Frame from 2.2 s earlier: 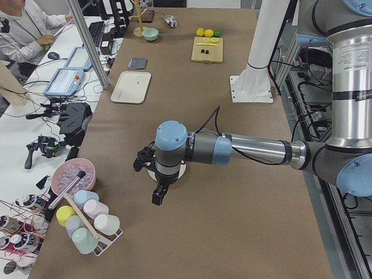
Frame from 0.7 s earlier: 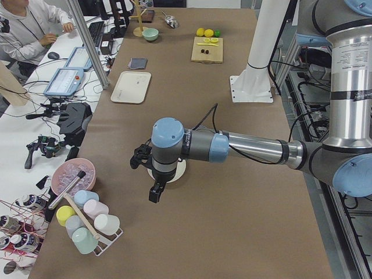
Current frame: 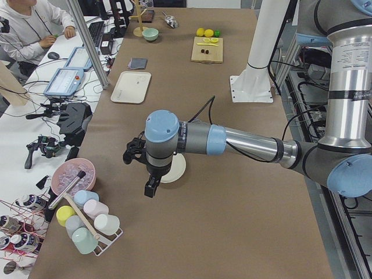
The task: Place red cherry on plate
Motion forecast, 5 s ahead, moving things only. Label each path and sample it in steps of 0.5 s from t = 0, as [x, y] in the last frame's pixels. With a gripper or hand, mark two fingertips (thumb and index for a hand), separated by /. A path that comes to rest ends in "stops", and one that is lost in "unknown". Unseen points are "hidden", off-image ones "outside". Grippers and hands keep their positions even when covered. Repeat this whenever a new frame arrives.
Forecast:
cream round plate: [166, 166] [166, 166] [166, 166] [166, 166] [166, 166] [166, 165] [166, 162] [166, 159] [158, 136] [151, 110] [161, 99]
robot's left gripper: [152, 193]/[162, 173] [155, 180]/[163, 159] [154, 188]/[161, 168] [156, 191]/[162, 173] [155, 185]/[161, 169] [157, 186]/[162, 173] [159, 180]/[160, 179] [159, 174]/[159, 173] [150, 159]/[150, 158] [142, 127]/[142, 126] [155, 105]/[155, 104]

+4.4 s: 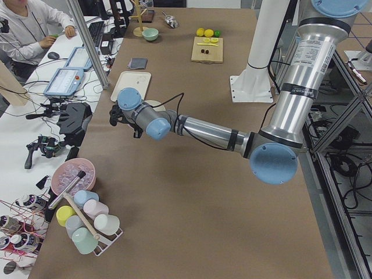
cream round plate: [150, 112] [159, 101] [168, 89] [175, 86] [181, 86] [187, 86] stops
robot's left gripper: [142, 132]/[142, 131] [153, 107]/[153, 107] [169, 98]/[169, 97] [184, 98]/[184, 97] [189, 97]/[189, 97] [190, 97]/[190, 97] [187, 100]/[186, 95] [182, 104]/[181, 93] [165, 124]/[168, 111] [158, 166]/[165, 150] [163, 182]/[171, 165]

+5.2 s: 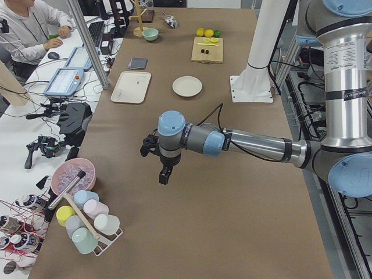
dark red cherry pair: [205, 51] [205, 51] [205, 51] [205, 51] [205, 51] [205, 51] [205, 51] [205, 51] [201, 51] [195, 51] [191, 54]
hand on the left: [58, 40]/[63, 42] [53, 40]/[57, 42] [49, 40]/[53, 43] stops
hand on the right: [59, 34]/[63, 37] [59, 33]/[63, 36] [61, 33]/[64, 35] [64, 33]/[69, 35] [68, 33]/[74, 34] [70, 33]/[77, 34] stops
robot's right gripper: [181, 8]/[180, 3] [184, 17]/[184, 13] [191, 34]/[192, 29] [198, 48]/[199, 41] [203, 54]/[204, 46] [207, 57]/[208, 50] [208, 59]/[209, 52] [206, 59]/[207, 54] [206, 58]/[206, 56] [199, 58]/[199, 56] [191, 57]/[191, 55]

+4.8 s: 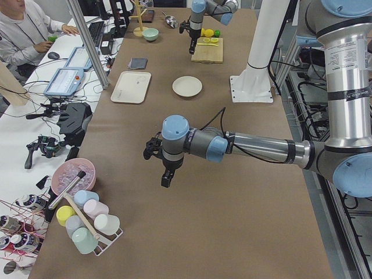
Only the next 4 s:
dark red cherry pair: [191, 51] [191, 61] [190, 71] [190, 80] [190, 84] stops
robot's left gripper: [167, 185]/[175, 167] [167, 187]/[175, 169] [168, 188]/[176, 170] [168, 189]/[176, 172] [168, 189]/[176, 171] [168, 189]/[176, 171] [167, 189]/[175, 171] [167, 189]/[175, 172] [169, 193]/[176, 175]
robot's right gripper: [192, 56]/[193, 55] [189, 63]/[190, 61] [189, 77]/[189, 75] [190, 86]/[191, 84] [190, 88]/[192, 81] [183, 72]/[185, 64] [172, 47]/[173, 40] [173, 30]/[173, 23] [180, 18]/[179, 11]

